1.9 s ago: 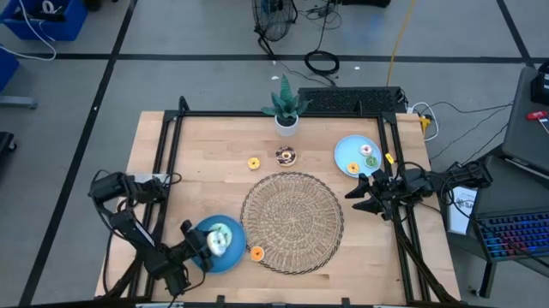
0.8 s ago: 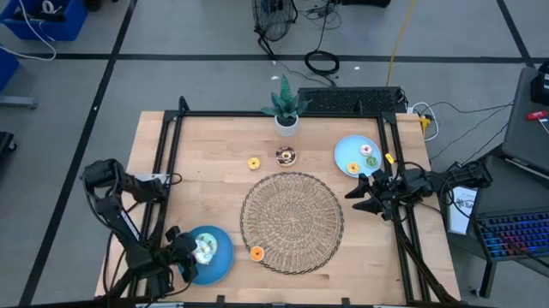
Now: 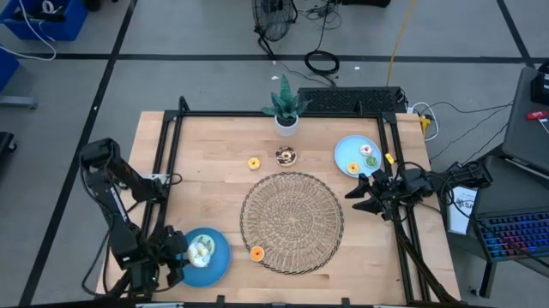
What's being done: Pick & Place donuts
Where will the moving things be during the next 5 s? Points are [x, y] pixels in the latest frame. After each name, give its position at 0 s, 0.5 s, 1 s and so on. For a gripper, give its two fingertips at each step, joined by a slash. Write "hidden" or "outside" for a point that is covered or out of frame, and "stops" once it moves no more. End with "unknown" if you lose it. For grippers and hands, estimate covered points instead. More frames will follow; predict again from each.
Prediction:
dark blue plate: [202, 258] [202, 258] [202, 258] [202, 258] [203, 257] [208, 253] [213, 249] [217, 240] [219, 236] stops
large white sprinkled donut: [198, 255] [190, 262] [191, 263] [191, 263] [192, 262] [198, 260] [204, 257] [210, 249] [213, 246] stops
large mint green donut: [202, 246] [202, 246] [202, 246] [202, 246] hidden hidden hidden hidden [214, 227] stops
robot's left gripper: [190, 251]/[192, 261] [180, 258]/[182, 268] [197, 246]/[199, 256] [213, 230]/[217, 240] [231, 252]/[231, 263] [224, 246]/[226, 256] [232, 230]/[234, 240] [233, 217]/[235, 227] [263, 199]/[265, 209] [279, 146]/[284, 155] [290, 150]/[295, 157]

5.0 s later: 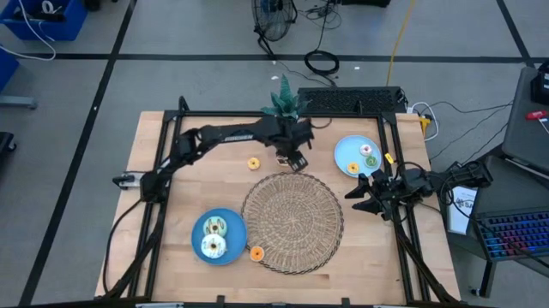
large chocolate donut: [286, 156] [286, 156] [286, 156] [286, 156] [284, 159] [272, 181] [251, 219] [237, 231] [233, 233] stops
robot's left gripper: [290, 150]/[295, 157] [275, 144]/[285, 154] [272, 149]/[282, 157] [278, 152]/[283, 157] [280, 153]/[283, 155] [267, 173]/[269, 177] [252, 206]/[253, 211] [233, 219]/[234, 224] [228, 225]/[230, 229] [229, 222]/[231, 227] [221, 225]/[227, 237]

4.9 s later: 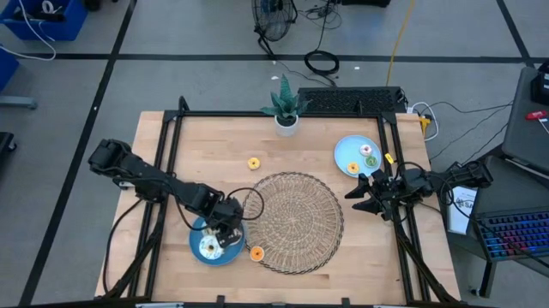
robot's left gripper: [224, 224]/[229, 235] [228, 224]/[235, 236] [255, 232]/[255, 250] [263, 241]/[261, 258] [262, 245]/[260, 261] [262, 244]/[261, 260] [264, 248]/[263, 254] [281, 215]/[281, 221] [287, 199]/[287, 206] stops
robot's right gripper: [350, 208]/[344, 200] [350, 208]/[344, 200] [350, 208]/[344, 200] [350, 208]/[344, 200] [349, 208]/[344, 200] [349, 208]/[344, 200] [349, 208]/[344, 200] [349, 208]/[344, 200] [349, 205]/[344, 197] [350, 202]/[345, 193] [341, 190]/[341, 179]

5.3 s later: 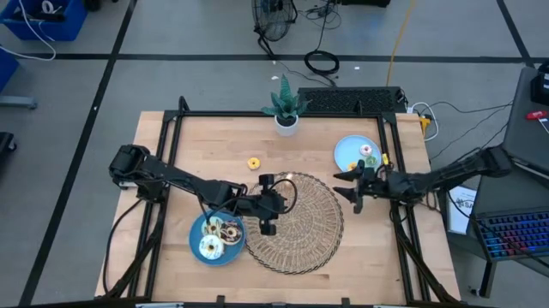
small orange donut: hidden [311, 160] [313, 160] [313, 160] [313, 160] [314, 159] [319, 155] [346, 157] [348, 153] [348, 151] [348, 148]
robot's right gripper: [334, 189]/[335, 178] [312, 180]/[317, 170] [303, 173]/[308, 160] [316, 164]/[322, 151] [308, 166]/[314, 153] [310, 163]/[314, 155] [315, 156]/[317, 153] [343, 161]/[345, 157] [344, 157]/[346, 156] [343, 154]/[345, 152] [345, 149]/[352, 143]

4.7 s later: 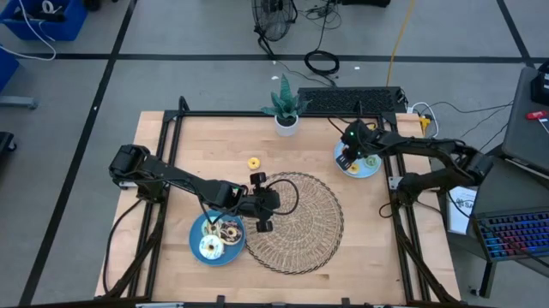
small orange donut: [347, 150] [349, 147] [348, 148] [348, 152] hidden hidden [338, 159] [343, 158] [351, 153] stops
robot's left gripper: [279, 196]/[279, 202] [287, 196]/[288, 202] [297, 195]/[298, 202] stops
robot's right gripper: [343, 153]/[346, 150] [344, 150]/[353, 142] [344, 152]/[353, 144] [341, 156]/[348, 148] [344, 153]/[348, 149] [347, 150]/[347, 150] [339, 160]/[339, 160] [345, 156]/[345, 156] [350, 153]/[350, 152] [348, 156]/[348, 156] [353, 148]/[353, 148]

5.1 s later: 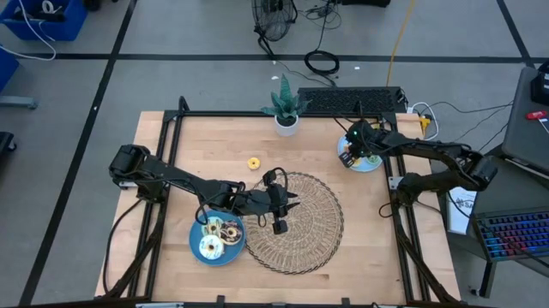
robot's left gripper: [299, 195]/[300, 201] [299, 195]/[300, 201] [299, 195]/[300, 201] [299, 195]/[300, 201] [303, 194]/[305, 200] [273, 175]/[275, 180] [247, 156]/[250, 162] [250, 159]/[252, 172] stops
robot's right gripper: [353, 148]/[353, 148] [358, 147]/[363, 143] [354, 145]/[363, 139] [346, 140]/[354, 134] [341, 142]/[348, 135] [340, 143]/[347, 136] stops

